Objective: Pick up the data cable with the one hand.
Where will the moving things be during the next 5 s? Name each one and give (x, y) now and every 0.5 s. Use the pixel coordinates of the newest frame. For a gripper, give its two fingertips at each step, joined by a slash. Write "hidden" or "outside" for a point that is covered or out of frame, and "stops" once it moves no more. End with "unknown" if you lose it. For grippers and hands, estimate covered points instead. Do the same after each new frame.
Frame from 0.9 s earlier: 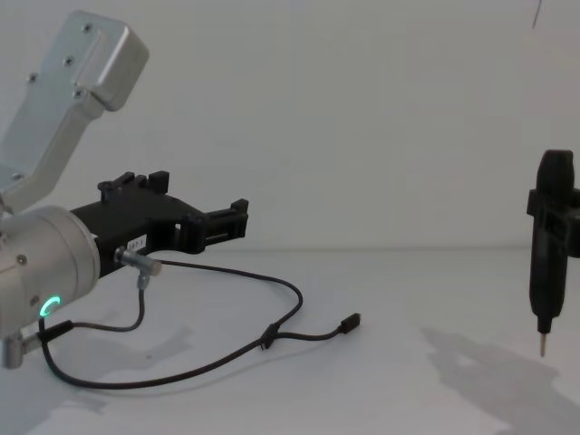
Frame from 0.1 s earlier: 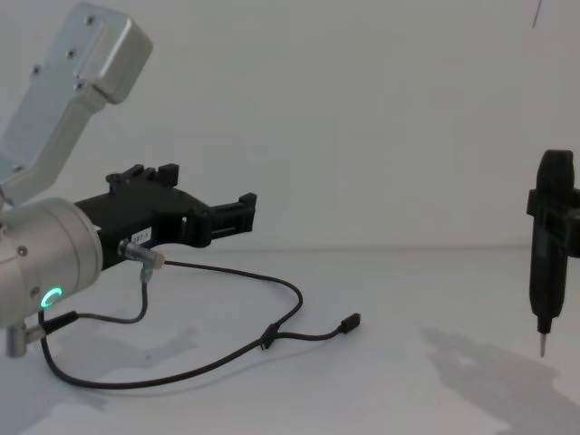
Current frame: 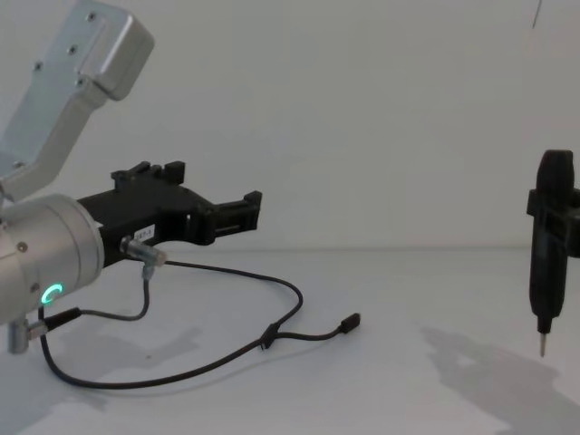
left gripper: (255, 204)/(177, 171) (287, 208)/(217, 177) (299, 225)/(234, 198) (302, 261)/(239, 234) (306, 298)/(245, 270) (308, 324)/(247, 295) (306, 343)/(246, 312) (305, 352)/(255, 325) (299, 346)/(271, 331) (290, 334)/(274, 325) (287, 320)/(279, 314)

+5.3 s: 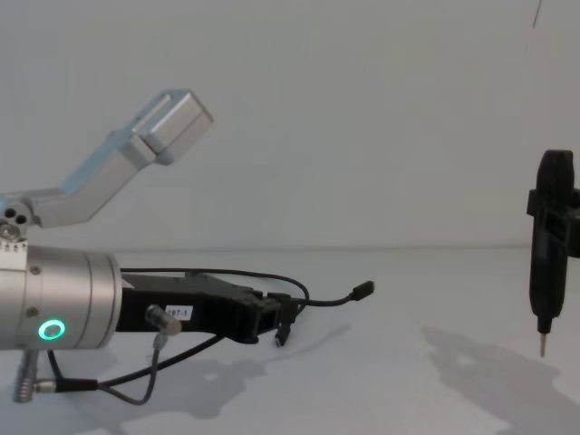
black data cable: (199, 314) (208, 314) stops
black voltage tester pen: (550, 245) (546, 240) (519, 221) (493, 203) (472, 187) (460, 178) (448, 170) (436, 169) (433, 171) (430, 174) (428, 176)
left gripper: (290, 311)/(283, 304) (299, 304)/(291, 297) (300, 302)/(292, 296) stops
right gripper: (535, 204)/(564, 200) (531, 199)/(560, 196) (507, 181)/(534, 179) (484, 163)/(508, 162) (465, 147)/(487, 148) (454, 134)/(475, 136) (444, 125)/(465, 128) (432, 125)/(452, 127) (429, 127)/(449, 130) (426, 130)/(446, 133) (423, 132)/(444, 135)

